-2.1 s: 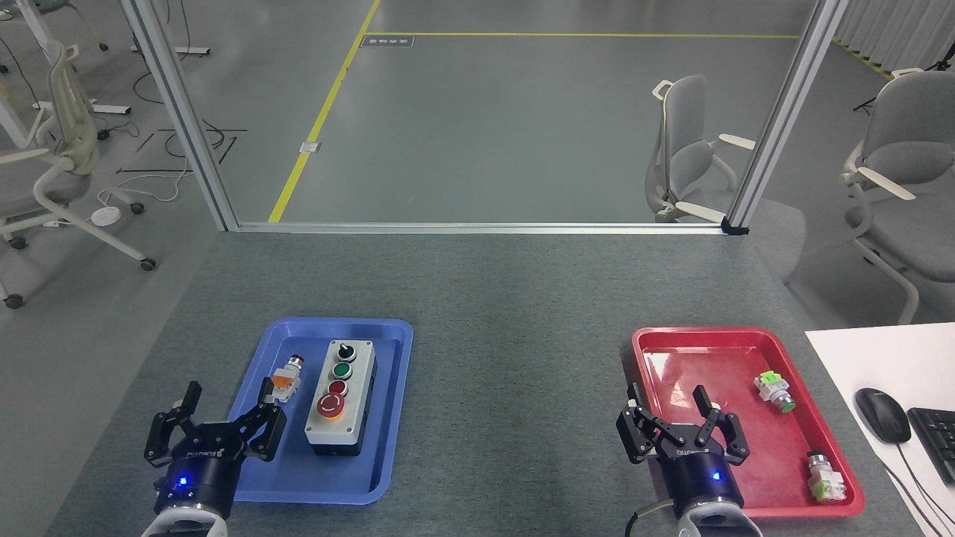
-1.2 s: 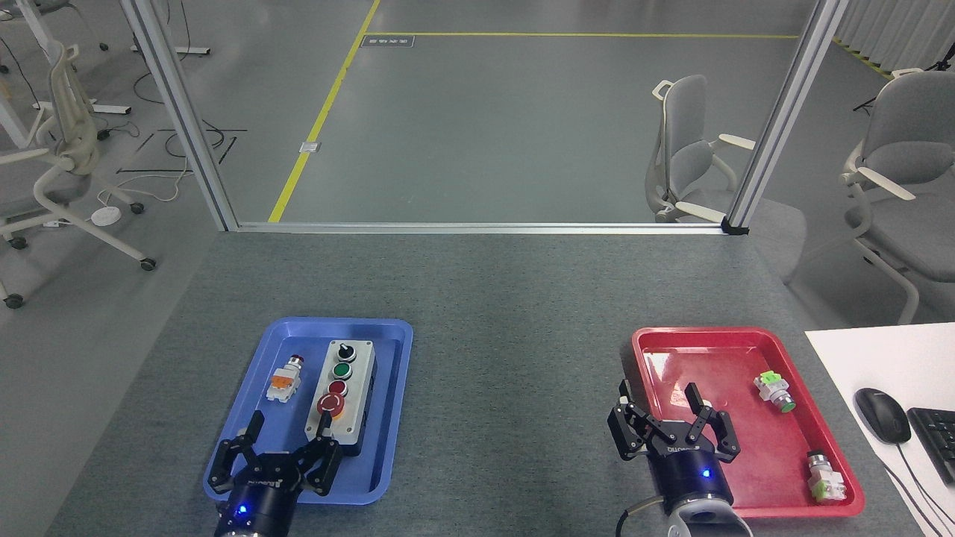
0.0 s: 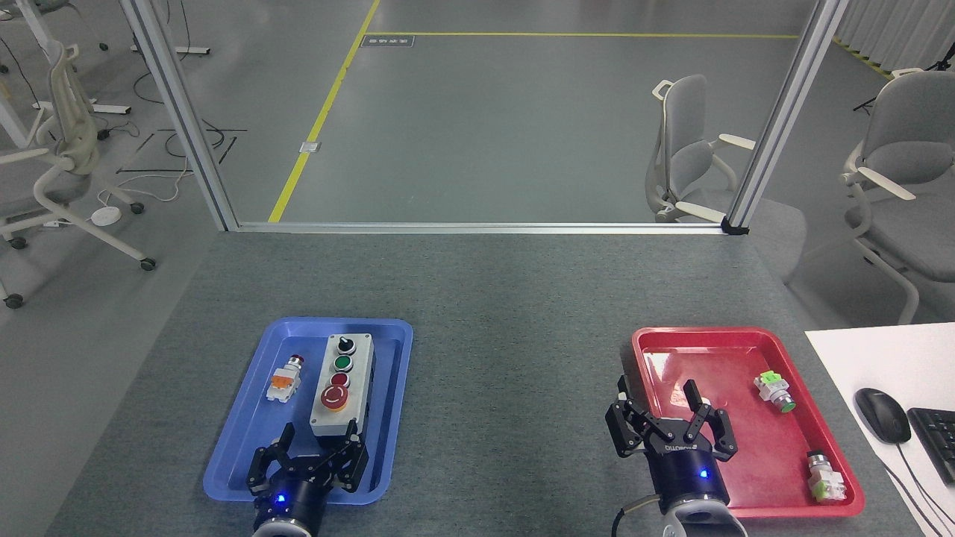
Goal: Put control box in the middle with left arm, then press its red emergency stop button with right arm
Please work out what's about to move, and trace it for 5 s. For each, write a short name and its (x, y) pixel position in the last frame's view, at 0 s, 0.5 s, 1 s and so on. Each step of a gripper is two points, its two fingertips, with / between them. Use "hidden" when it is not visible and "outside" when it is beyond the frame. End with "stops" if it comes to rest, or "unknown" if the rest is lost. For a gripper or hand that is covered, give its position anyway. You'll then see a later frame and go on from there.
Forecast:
gray control box with buttons: (343, 388) (345, 386) (345, 383) (345, 377) (345, 377) (345, 377) (348, 370) (400, 359) (486, 348) (530, 381) (541, 400)
robot's left gripper: (290, 425)/(347, 421) (307, 425)/(363, 423) (328, 419)/(383, 418) (315, 416)/(371, 414) (305, 410)/(361, 406) (306, 395)/(361, 392) (340, 386)/(340, 386) (348, 342)/(348, 342) (482, 353)/(482, 353) (522, 404)/(522, 404) (521, 409)/(536, 417)

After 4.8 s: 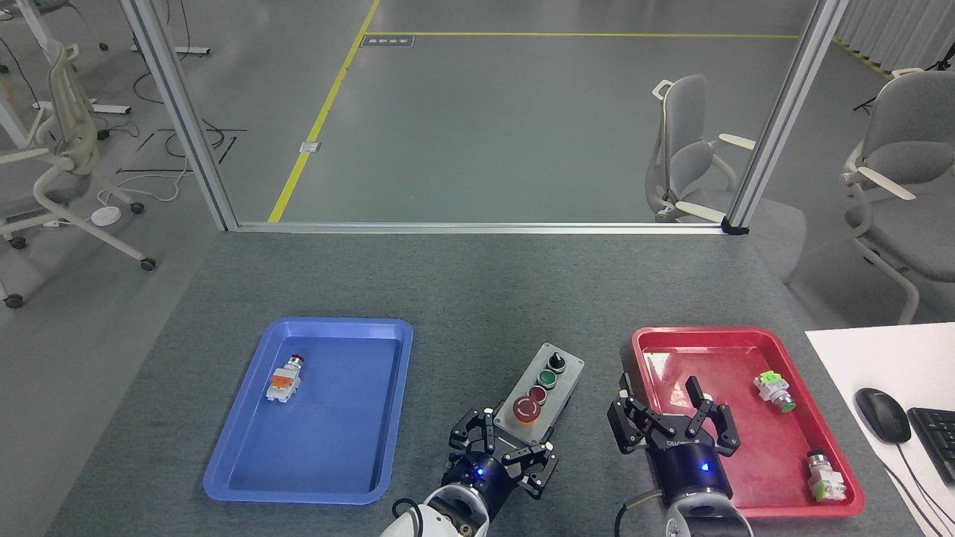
gray control box with buttons: (540, 397) (542, 403) (541, 404) (540, 410) (542, 416) stops
robot's left gripper: (525, 408)/(530, 411) (512, 408)/(544, 424) (507, 407)/(547, 428) (503, 406)/(552, 433) (506, 418)/(559, 446) (459, 427)/(511, 454) (290, 392)/(348, 403) (175, 349)/(239, 343) (175, 353)/(236, 340) (180, 355)/(239, 342) (206, 363)/(263, 351)
robot's right gripper: (683, 379)/(626, 378) (667, 378)/(617, 380) (664, 380)/(614, 382) (664, 384)/(613, 385) (641, 378)/(597, 383) (590, 381)/(579, 384) (546, 396)/(546, 396) (528, 415)/(528, 415) (530, 424)/(530, 424) (558, 380)/(555, 381) (658, 374)/(598, 378)

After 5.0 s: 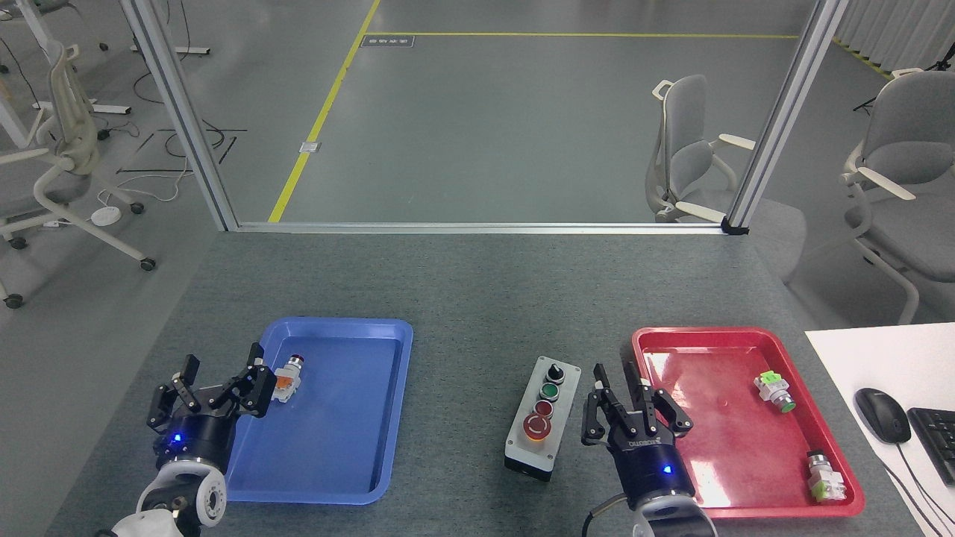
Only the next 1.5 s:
robot's left gripper: (198, 360)/(256, 348) (233, 375)/(288, 361) stops
robot's right gripper: (650, 373)/(589, 378) (706, 382)/(644, 383) (725, 383)/(662, 382) (732, 372)/(669, 370)

